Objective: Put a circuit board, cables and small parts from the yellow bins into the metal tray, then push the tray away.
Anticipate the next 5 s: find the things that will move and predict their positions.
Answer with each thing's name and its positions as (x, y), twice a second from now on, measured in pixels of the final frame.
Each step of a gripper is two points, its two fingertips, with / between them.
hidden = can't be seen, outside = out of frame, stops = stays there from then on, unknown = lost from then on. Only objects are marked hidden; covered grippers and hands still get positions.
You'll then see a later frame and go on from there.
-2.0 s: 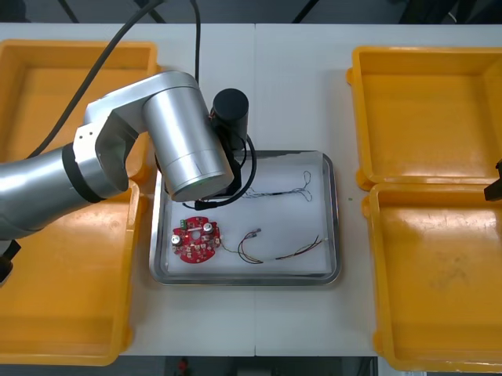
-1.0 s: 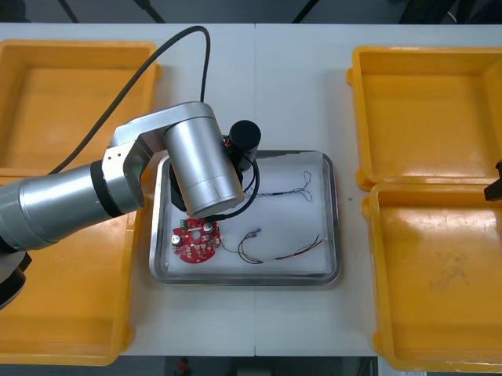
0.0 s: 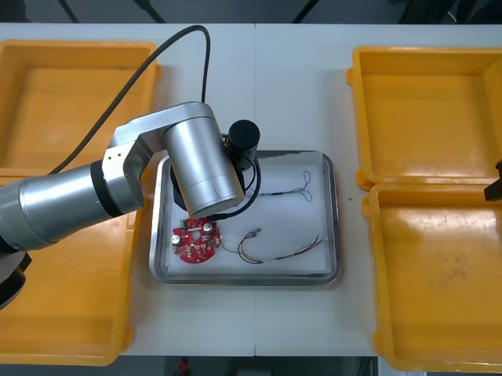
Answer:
left gripper: (205, 197)/(223, 195) (204, 194)/(223, 193) (177, 186)/(198, 184) (82, 150)/(89, 150) (27, 148)/(32, 140) (18, 175)/(22, 167) (14, 190)/(16, 182) (13, 195)/(15, 187) stops
right gripper: (486, 200)/(484, 191) (486, 200)/(484, 191) (486, 200)/(484, 191) (486, 202)/(483, 193) (439, 197)/(436, 188) (390, 225)/(387, 215) (334, 248)/(332, 233) (286, 266)/(286, 245) (264, 280)/(264, 259) (260, 290)/(260, 274) (260, 293)/(260, 285)

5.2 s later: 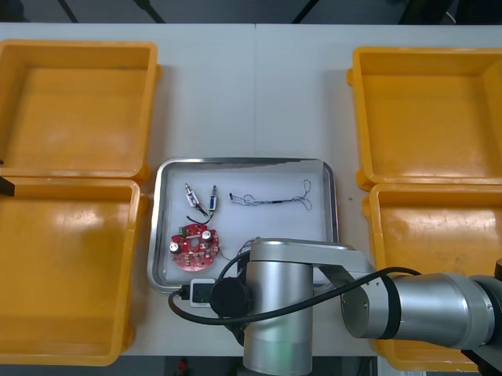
metal tray with paper liner: (243, 226) (246, 209) (257, 176) (261, 134) (253, 101) (249, 84) (254, 75) stops
red circuit board: (195, 248) (198, 231) (209, 199) (216, 154) (209, 121) (207, 106) (211, 94) stops
thin dark twisted cable: (272, 199) (275, 183) (282, 152) (288, 115) (278, 83) (270, 64) (274, 55) stops
multicolored cable: (271, 258) (275, 240) (283, 207) (286, 164) (278, 130) (273, 110) (275, 98) stops
small silver solenoid: (193, 199) (196, 184) (206, 155) (216, 113) (209, 83) (202, 69) (206, 59) stops
small blue solenoid: (212, 204) (214, 189) (224, 158) (232, 117) (225, 86) (218, 71) (223, 60) stops
right gripper: (260, 294)/(260, 288) (263, 276)/(263, 271) (269, 239)/(269, 234) (268, 191)/(268, 186) (264, 153)/(264, 149) (264, 132)/(264, 127) (267, 123)/(267, 116) (268, 124)/(269, 110) (280, 125)/(282, 106) (325, 127)/(325, 112) (386, 139)/(385, 129)

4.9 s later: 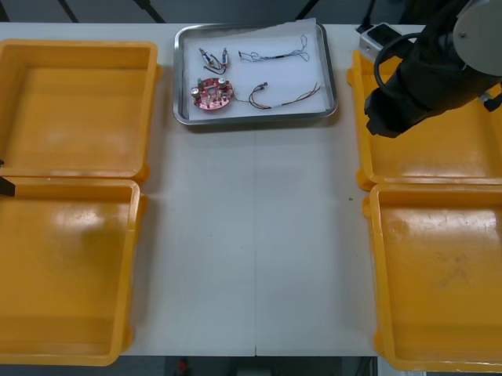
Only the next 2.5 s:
right gripper: (369, 130)/(368, 119) (434, 164)/(432, 155) (481, 200)/(479, 191) (494, 219)/(493, 210) (495, 223)/(493, 214) (495, 223)/(493, 214)

